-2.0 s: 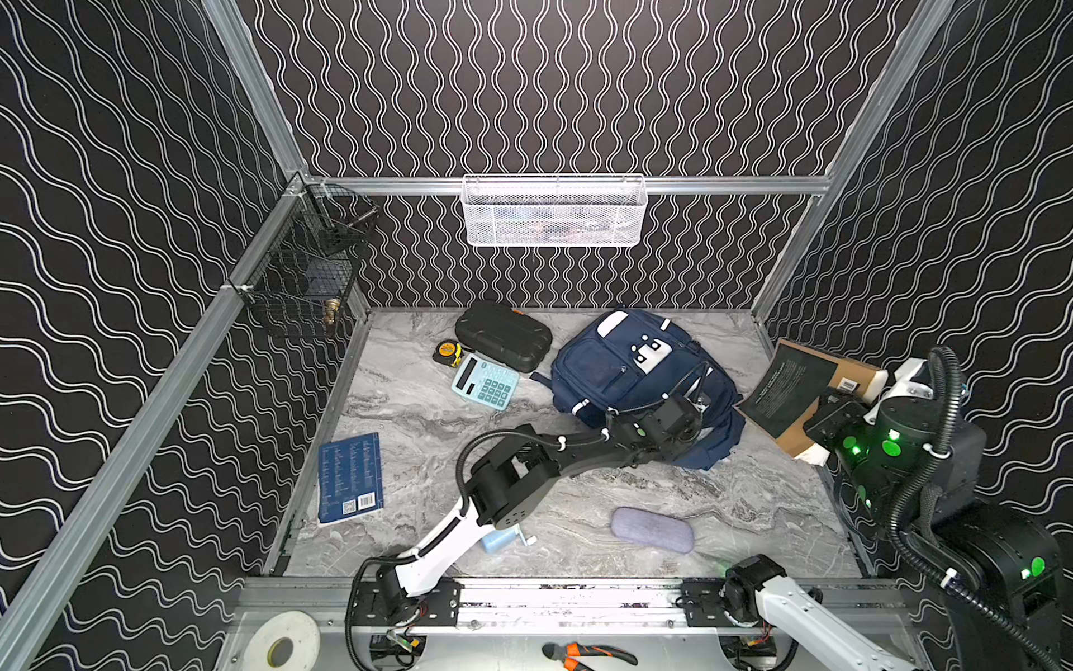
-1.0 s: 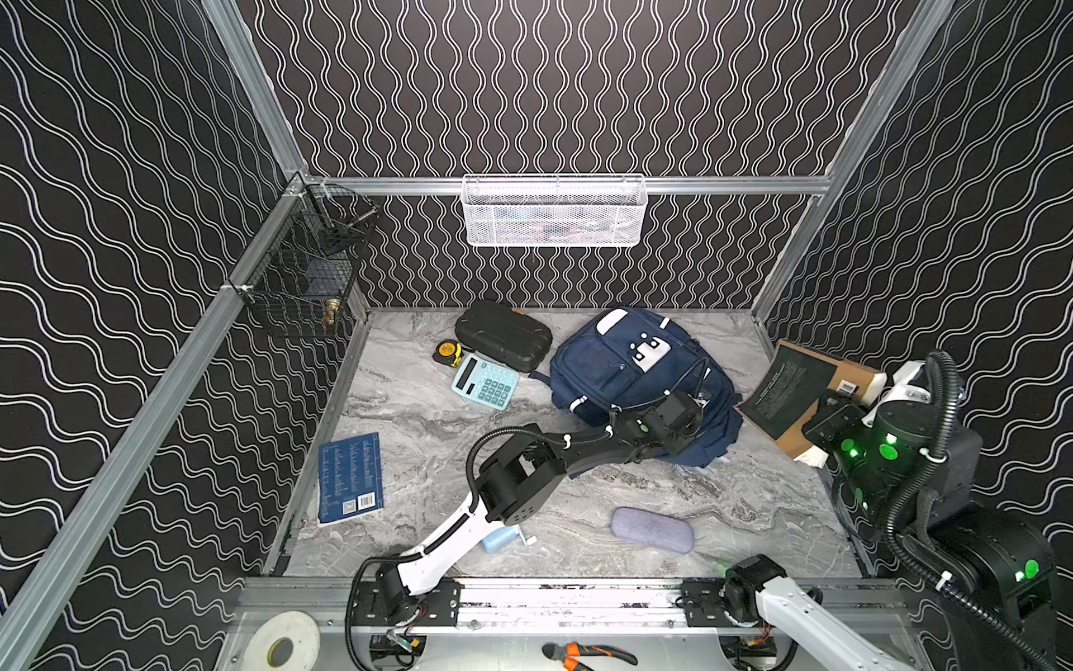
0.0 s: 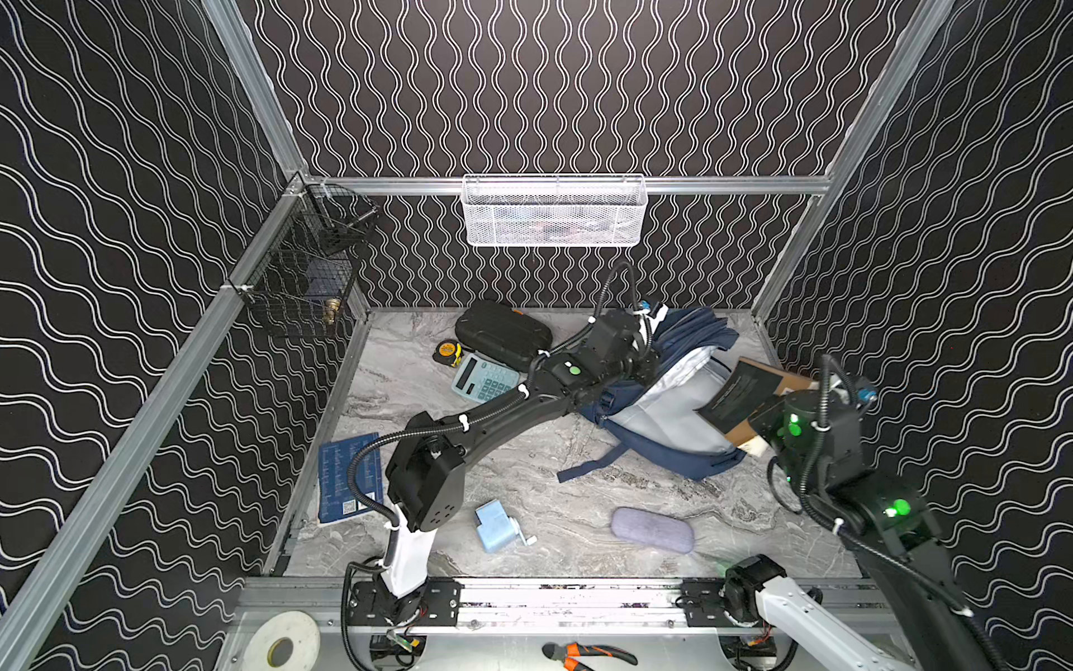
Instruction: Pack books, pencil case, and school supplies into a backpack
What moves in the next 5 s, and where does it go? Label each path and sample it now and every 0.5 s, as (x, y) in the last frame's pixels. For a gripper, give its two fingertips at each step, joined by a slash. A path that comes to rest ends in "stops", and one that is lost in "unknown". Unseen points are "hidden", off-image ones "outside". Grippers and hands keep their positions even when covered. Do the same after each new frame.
brown and black book: (756, 403) (716, 393) (708, 385) (697, 384) (688, 384) (680, 384) hidden hidden hidden hidden hidden
left gripper: (655, 357)/(650, 366) (649, 349)/(645, 357) (650, 345)/(646, 353) (653, 347)/(650, 355) (654, 348)/(651, 356) (655, 349)/(652, 357) (652, 353)/(648, 361) (653, 346)/(648, 366) (639, 326)/(635, 349) (533, 366)/(525, 382) (405, 422)/(392, 430)
right gripper: (756, 413)/(754, 421) (725, 396)/(724, 404) (715, 383)/(714, 392) (702, 379)/(700, 388) (701, 378)/(700, 389) (703, 376)/(704, 390) (728, 367)/(735, 397) (737, 340)/(752, 375) (704, 311)/(721, 340) (642, 324)/(654, 350) (575, 348)/(581, 371)

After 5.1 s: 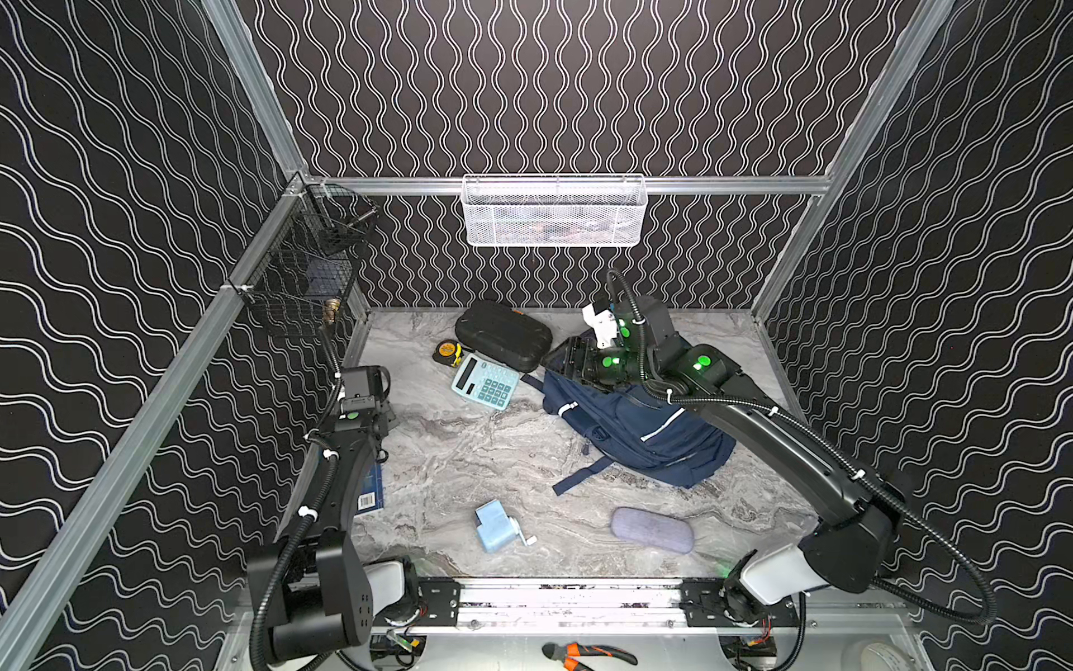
blue book: (350, 478) (350, 478) (350, 478) (350, 478) (350, 478) (351, 477) (361, 468) (387, 451) (407, 431) stops
left gripper: (379, 433)/(365, 440) (355, 450)/(342, 456) (357, 440)/(344, 453) (364, 439)/(350, 454) (371, 438)/(356, 456) (351, 446)/(340, 464) (359, 452)/(350, 468) (394, 450)/(384, 466) (419, 443)/(409, 460) (446, 416)/(439, 433) (412, 414)/(404, 429)
right gripper: (562, 352)/(567, 376) (567, 356)/(572, 381) (572, 359)/(575, 384) (566, 365)/(570, 390) (561, 371)/(564, 396) (561, 376)/(565, 401) (553, 379)/(555, 403) (516, 394)/(511, 414) (483, 403)/(476, 421) (481, 404)/(474, 423) (496, 413)/(488, 433)

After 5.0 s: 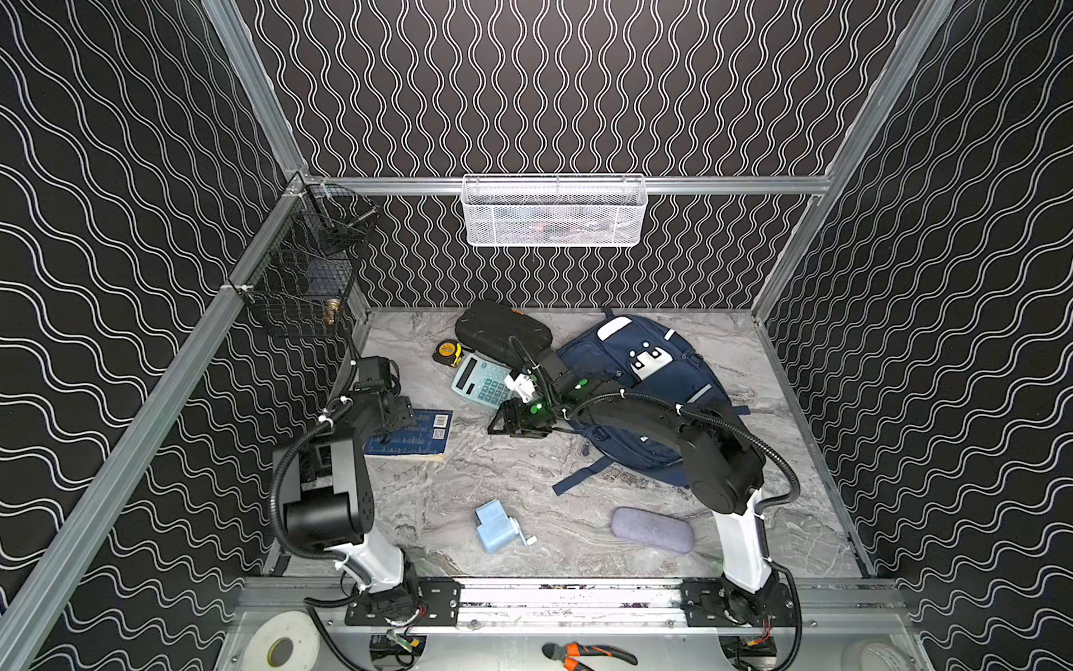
blue book: (409, 431) (413, 430) (421, 430) (431, 431) (441, 427) (458, 416) (479, 403) (515, 381) (552, 358) (582, 339) (585, 333)
left gripper: (412, 414)/(404, 429) (411, 408)/(405, 423) (414, 405)/(409, 420) (420, 406)/(415, 421) (423, 405)/(418, 421) (429, 402)/(424, 420) (442, 395)/(437, 414) (478, 373)/(475, 387) (515, 351)/(514, 360) (545, 333)/(545, 338) (546, 328)/(546, 333)
right gripper: (496, 413)/(488, 433) (490, 411)/(483, 430) (482, 410)/(476, 427) (473, 415)/(470, 427) (474, 416)/(474, 424) (484, 404)/(485, 411) (502, 391)/(503, 398) (547, 375)/(548, 381) (591, 359)/(592, 364) (628, 345)/(628, 350) (633, 340)/(633, 345)

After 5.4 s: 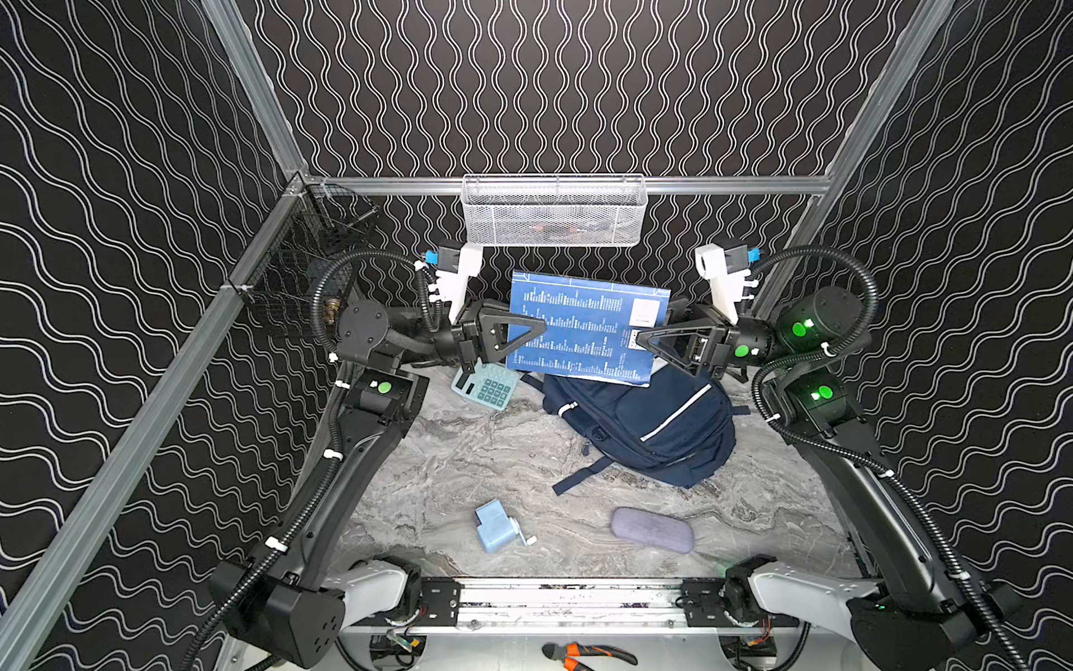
navy backpack: (642, 399) (642, 399) (642, 399) (642, 399) (642, 399) (642, 399) (641, 397) (646, 400) (654, 406) (659, 411) (662, 414)
blue book: (587, 329) (610, 320) (695, 328) (822, 357) (873, 381) (858, 390) (845, 390) (806, 391) (754, 429) (713, 426) (696, 418)
left gripper: (547, 324)/(547, 329) (557, 307)/(556, 314) (600, 324)/(590, 342) (669, 383)/(649, 414) (701, 430)/(687, 455) (706, 437)/(695, 455) (703, 432)/(696, 445) (701, 408)/(694, 419) (687, 388)/(681, 398) (684, 389)/(677, 399) (679, 391)/(672, 401)
right gripper: (637, 335)/(637, 341) (640, 320)/(640, 326) (707, 324)/(707, 332) (824, 356)/(824, 365) (874, 384)/(872, 392) (858, 391)/(856, 399) (845, 390)/(843, 398) (808, 389)/(807, 398) (761, 429)/(759, 438) (723, 433)/(721, 441) (704, 419)/(702, 428)

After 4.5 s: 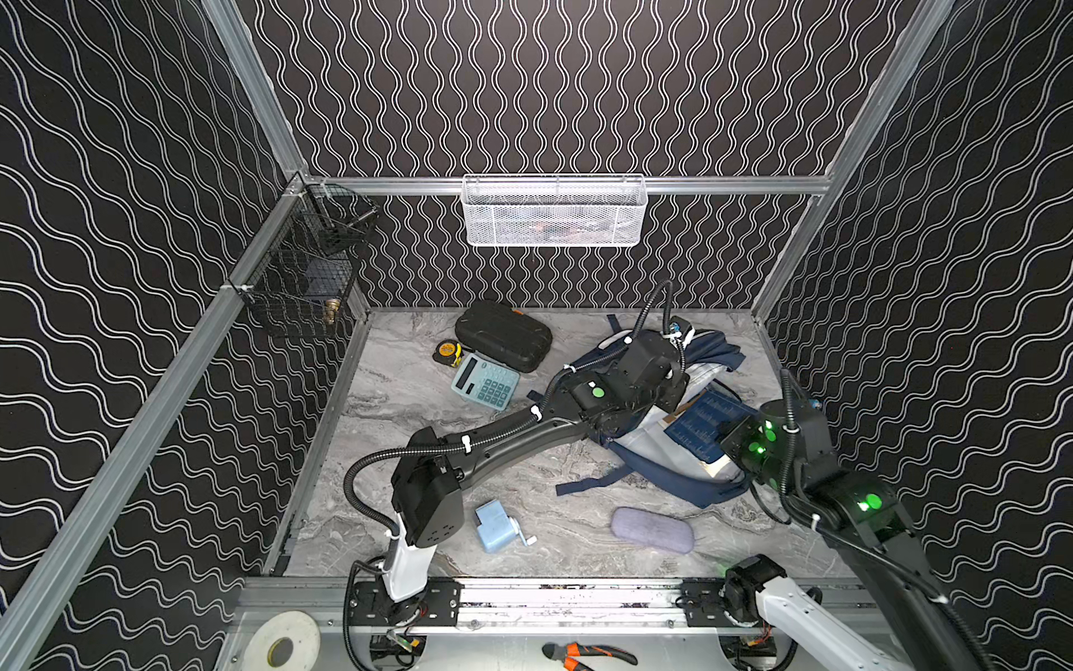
blue book: (713, 426) (696, 418) (677, 411) (661, 413) (657, 413) hidden hidden hidden hidden hidden hidden
left gripper: (684, 389)/(677, 399) (679, 391)/(672, 401) (674, 388)/(667, 398) (672, 388)/(666, 398) (669, 389)/(662, 399) (664, 394)/(656, 406) (648, 399)/(634, 417) (626, 423)/(616, 436) (604, 446)/(599, 456) (611, 432)/(606, 441) (619, 418)/(613, 425)
right gripper: (723, 433)/(721, 441) (704, 419)/(702, 428) (682, 418)/(682, 426) (666, 418)/(667, 429) (699, 403)/(714, 438) (738, 434)/(750, 468) (737, 438)/(739, 466) (734, 430)/(738, 453) (731, 423)/(738, 441) (739, 385)/(751, 406) (748, 348)/(765, 370)

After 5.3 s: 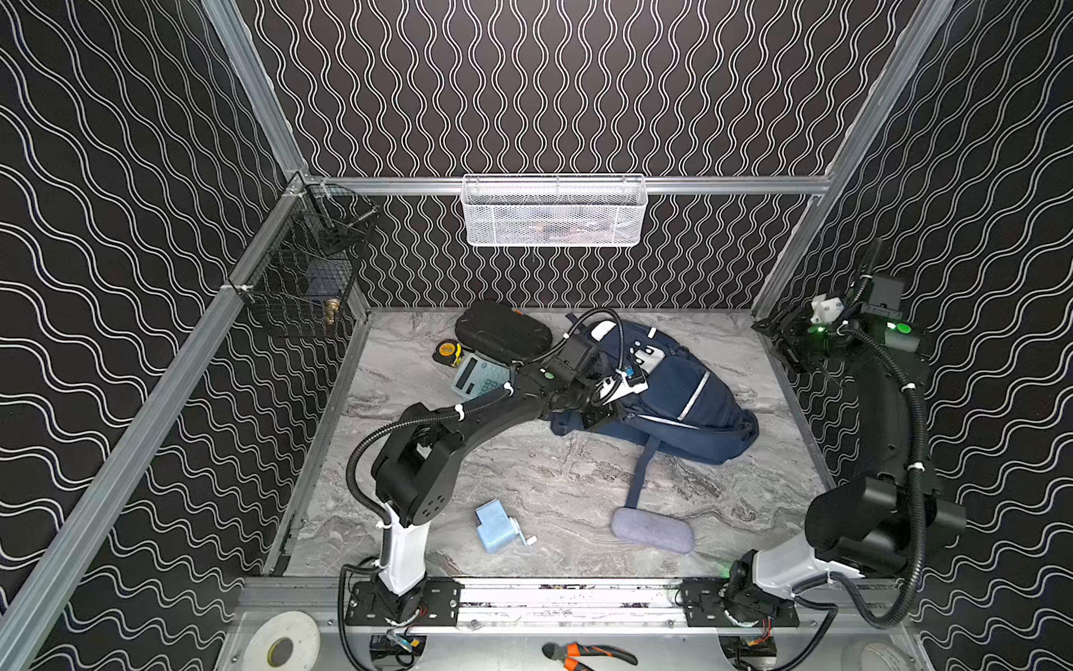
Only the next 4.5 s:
navy backpack: (654, 394) (658, 390) (660, 390) (661, 391) (660, 392) (656, 392) (639, 389) (630, 391) stops
left gripper: (624, 409)/(617, 416) (620, 389)/(613, 397) (618, 386)/(611, 394) (617, 388)/(610, 396) (616, 389)/(609, 397) (610, 392)/(603, 400) (592, 398)/(585, 406) (600, 404)/(582, 419) (640, 436)/(615, 453) (629, 431)/(602, 450)
right gripper: (753, 325)/(773, 349) (682, 381)/(691, 402) (654, 403)/(660, 425) (643, 410)/(648, 434) (650, 417)/(653, 436) (662, 426)/(664, 437) (684, 424)/(687, 433) (681, 416)/(684, 424) (672, 429)/(676, 436) (679, 423)/(684, 433)

